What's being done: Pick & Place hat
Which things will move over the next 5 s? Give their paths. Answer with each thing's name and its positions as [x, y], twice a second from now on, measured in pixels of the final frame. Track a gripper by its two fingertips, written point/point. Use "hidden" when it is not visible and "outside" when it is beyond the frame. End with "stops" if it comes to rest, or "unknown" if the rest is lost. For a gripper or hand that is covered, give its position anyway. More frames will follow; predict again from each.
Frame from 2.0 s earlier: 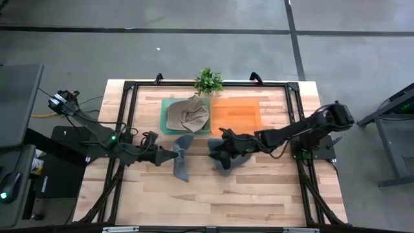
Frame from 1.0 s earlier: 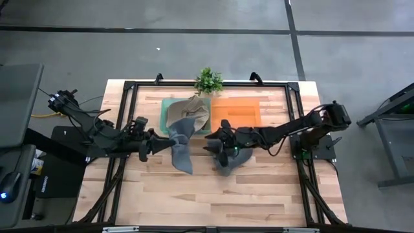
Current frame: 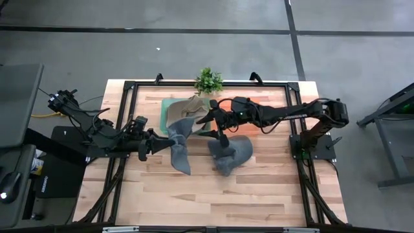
blue-gray baseball cap: [180, 144] [180, 144] [180, 146] [180, 148] [179, 148] [180, 148] [180, 146] [191, 140] [209, 134] [227, 127] [231, 122]
robot's left gripper: [175, 141]/[175, 141] [175, 142]/[175, 142] [175, 144]/[175, 144] [174, 143]/[174, 143] [174, 145]/[174, 145] [173, 142]/[174, 147] [169, 133]/[169, 143] [160, 120]/[163, 129] [157, 116]/[161, 126] [149, 111]/[153, 121] [149, 114]/[152, 124]
robot's right gripper: [199, 134]/[197, 124] [193, 138]/[189, 128] [186, 145]/[181, 137] [187, 148]/[186, 146] [186, 146]/[186, 146] [187, 145]/[186, 145] [191, 145]/[191, 145] [199, 138]/[199, 138] [220, 131]/[220, 131] [241, 127]/[241, 126] [251, 112]/[251, 112]

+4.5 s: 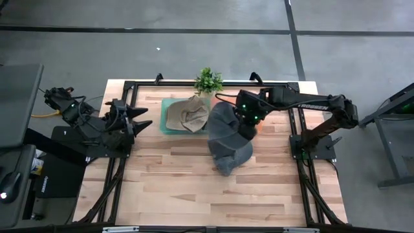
blue-gray baseball cap: [227, 127] [231, 122] [235, 116] [236, 112] [234, 111] [234, 114] stops
robot's left gripper: [149, 111]/[153, 121] [149, 114]/[152, 124] [148, 110]/[152, 119] [147, 107]/[152, 115] [146, 106]/[151, 113] [147, 107]/[152, 113] [147, 107]/[151, 113] [147, 107]/[151, 113] [147, 108]/[152, 115] [147, 109]/[152, 116] [148, 112]/[152, 120]
robot's right gripper: [241, 127]/[241, 126] [251, 112]/[251, 112] [248, 107]/[248, 107] [248, 109]/[248, 109] [241, 105]/[241, 105] [242, 109]/[242, 108] [243, 109]/[242, 108] [241, 112]/[240, 109] [244, 107]/[243, 101] [240, 101]/[240, 95] [235, 113]/[235, 107]

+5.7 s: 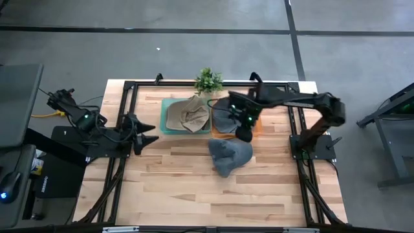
robot's left gripper: [155, 128]/[159, 137] [165, 141]/[167, 149] [180, 149]/[185, 153] [194, 150]/[201, 151] [208, 147]/[216, 147] [216, 149]/[224, 150] [219, 148]/[225, 148] [222, 149]/[222, 149] [223, 149]/[223, 149] [227, 145]/[227, 145] [230, 147]/[230, 147]
robot's right gripper: [240, 136]/[241, 130] [241, 157]/[243, 151] [253, 165]/[253, 160] [267, 164]/[267, 159] [269, 161]/[269, 156] [267, 160]/[267, 155] [267, 160]/[266, 155] [266, 161]/[266, 155] [264, 161]/[264, 155] [262, 161]/[261, 155] [256, 158]/[256, 152]

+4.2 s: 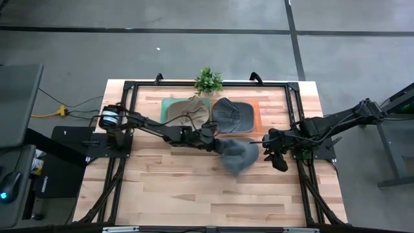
blue-gray baseball cap: [237, 154] [230, 157] [224, 160] [219, 163] [216, 165] [213, 165] [208, 163] [204, 161] [200, 159] stops
robot's left gripper: [226, 146]/[226, 146] [230, 149]/[230, 149] [230, 151]/[230, 151] [215, 161]/[215, 161] [209, 161]/[209, 161] [207, 157]/[207, 157] [208, 153]/[208, 153] [205, 156]/[205, 156] [205, 156]/[205, 156] stops
robot's right gripper: [264, 161]/[264, 155] [258, 160]/[258, 154] [254, 157]/[254, 151] [249, 155]/[248, 149] [239, 160]/[238, 153] [235, 159]/[234, 152] [225, 153]/[224, 146] [226, 151]/[223, 142] [224, 146]/[220, 138] [223, 140]/[218, 132] [214, 138]/[209, 132]

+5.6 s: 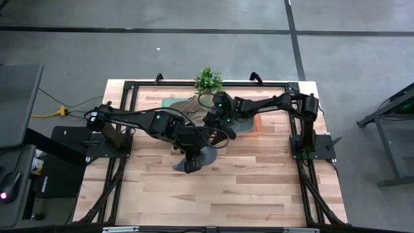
blue-gray baseball cap: [197, 156] [197, 156] [199, 155] [201, 154] [202, 154] [202, 154] [201, 152] [202, 147] [203, 142] [204, 136] [206, 133]
robot's left gripper: [201, 154]/[201, 154] [201, 154]/[201, 154] [201, 153]/[201, 153] [201, 153]/[201, 153] [201, 154]/[201, 154] [199, 153]/[201, 164] [188, 143]/[193, 157] [168, 121]/[175, 135] [163, 128]/[169, 139] [165, 136]/[170, 146] [168, 142]/[170, 150]
robot's right gripper: [210, 146]/[203, 141] [209, 155]/[201, 150] [211, 161]/[204, 158] [209, 162]/[207, 161] [208, 162]/[208, 162] [207, 161]/[206, 161] [206, 160]/[205, 160] [205, 157]/[205, 157] [208, 151]/[208, 151] [207, 145]/[206, 145] [207, 141]/[207, 141]

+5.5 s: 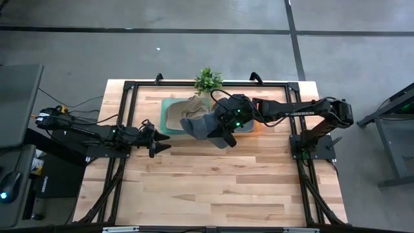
blue-gray baseball cap: [207, 129] [214, 119] [223, 108] [230, 97] [234, 88] [235, 86] [233, 93] [233, 102] [233, 110] [232, 112] [232, 114]
robot's left gripper: [169, 139]/[171, 147] [168, 138]/[170, 145] [168, 134]/[169, 139] stops
robot's right gripper: [208, 136]/[208, 136] [213, 127]/[213, 127] [222, 113]/[222, 113] [231, 106]/[231, 106] [238, 97]/[239, 97] [243, 91]/[243, 90] [236, 99]/[236, 99] [236, 114]/[236, 114] [236, 121]/[236, 119] [233, 126]/[234, 123] [241, 133]/[242, 126]

